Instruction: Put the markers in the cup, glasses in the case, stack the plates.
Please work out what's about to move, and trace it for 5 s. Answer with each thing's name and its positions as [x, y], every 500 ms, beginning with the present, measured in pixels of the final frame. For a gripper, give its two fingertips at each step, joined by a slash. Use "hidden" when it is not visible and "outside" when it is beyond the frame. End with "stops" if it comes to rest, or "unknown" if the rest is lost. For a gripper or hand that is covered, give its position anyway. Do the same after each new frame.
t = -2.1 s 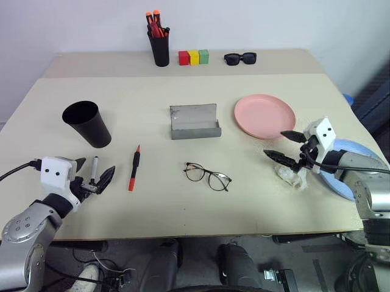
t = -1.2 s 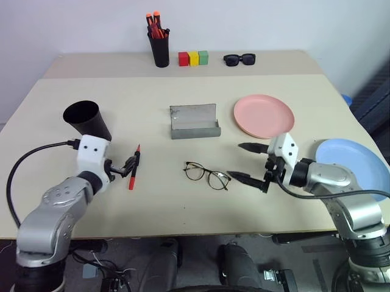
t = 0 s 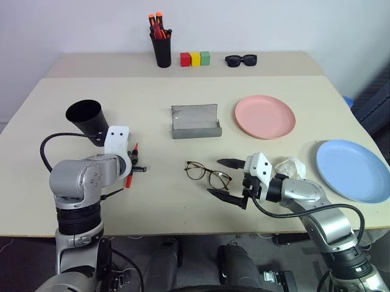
red and black marker: [133, 165] [85, 73] [60, 69] [88, 116] [87, 116] [85, 116] [84, 116] [84, 116] hidden [84, 116] [84, 116]
white and black marker: hidden [93, 175] [93, 175] [93, 175] [92, 175] [91, 175] [96, 172] [94, 125] [62, 70] [52, 75] hidden
left gripper: [128, 161]/[135, 161] [79, 56]/[83, 55] [55, 61]/[60, 60] [39, 83]/[67, 72] [52, 112]/[79, 106] [68, 147]/[92, 147] [92, 169]/[101, 170] [92, 123]/[98, 124] [60, 69]/[66, 68] [50, 79]/[65, 76] [72, 91]/[104, 88]
right gripper: [216, 161]/[207, 189] [214, 131]/[198, 157] [202, 100]/[182, 127] [199, 102]/[180, 130] [202, 116]/[188, 145] [207, 132]/[198, 162] [210, 143]/[204, 173] [209, 133]/[199, 161] [205, 114]/[188, 140] [203, 113]/[186, 139] [209, 121]/[194, 148]

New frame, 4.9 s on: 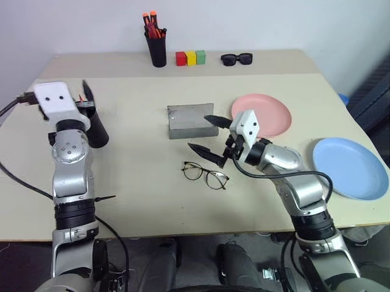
gray glasses case: [194, 122] [194, 122] [194, 122] [184, 123] [168, 141] [163, 141] stops
round-framed eyeglasses: [207, 176] [207, 176] [207, 176] [207, 176] [207, 176] [207, 176] [207, 176] [207, 170] [185, 139] [154, 134] [164, 145]
left gripper: [49, 86]/[83, 79] [163, 112]/[186, 125] [182, 125]/[195, 142] [181, 134]/[186, 140] [164, 149]/[166, 161] [166, 138]/[172, 159] [155, 173]/[165, 193] [151, 173]/[163, 192] [134, 170]/[148, 186] [122, 170]/[138, 184] [121, 164]/[138, 178]
right gripper: [204, 117]/[188, 143] [229, 137]/[219, 166] [237, 147]/[225, 174] [233, 147]/[221, 175] [219, 154]/[210, 183] [211, 150]/[201, 175] [211, 165]/[202, 176] [209, 162]/[205, 167] [188, 131]/[185, 134] [157, 127]/[155, 130] [166, 138]/[165, 142]

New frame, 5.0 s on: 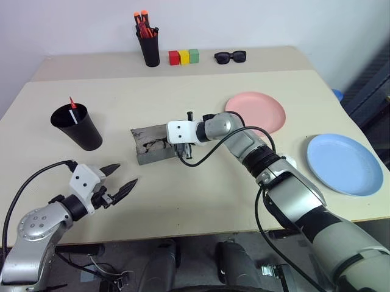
gray glasses case: [163, 141] [163, 141] [163, 142] [163, 143] [164, 149] [164, 156] [165, 162] stops
pink plate: [262, 116] [262, 116] [262, 116] [262, 116] [263, 115] [264, 114] [264, 114] [334, 113] [357, 164] [355, 169] [355, 169]
left gripper: [121, 164]/[138, 178] [130, 150]/[143, 161] [140, 135]/[148, 142] [151, 120]/[153, 123] [161, 131]/[162, 134] [172, 143]/[174, 145] [183, 155]/[185, 157] [205, 159]/[206, 161] [213, 161]/[214, 163] stops
right gripper: [166, 138]/[165, 142] [183, 139]/[179, 151] [205, 138]/[199, 157] [227, 137]/[218, 163] [236, 133]/[229, 153] [243, 132]/[239, 144] [250, 130]/[249, 135] [314, 132]/[310, 136] [339, 167]/[335, 180] [307, 155]/[290, 171] [292, 162]/[285, 169]

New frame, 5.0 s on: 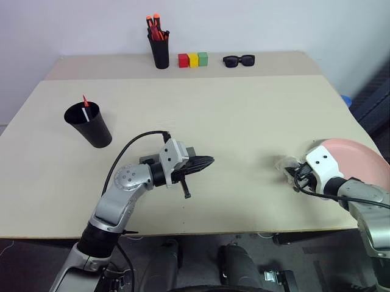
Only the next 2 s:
crumpled white tissue: [291, 170] [353, 159] [356, 170] hidden hidden
left gripper: [213, 158]/[214, 160] [214, 156]/[216, 158] [202, 155]/[203, 157] [121, 137]/[123, 138] [109, 146]/[112, 147]
right gripper: [292, 162]/[285, 169] [347, 153]/[344, 156] [338, 136]/[314, 156] [276, 120]/[259, 141] [271, 119]/[255, 139]

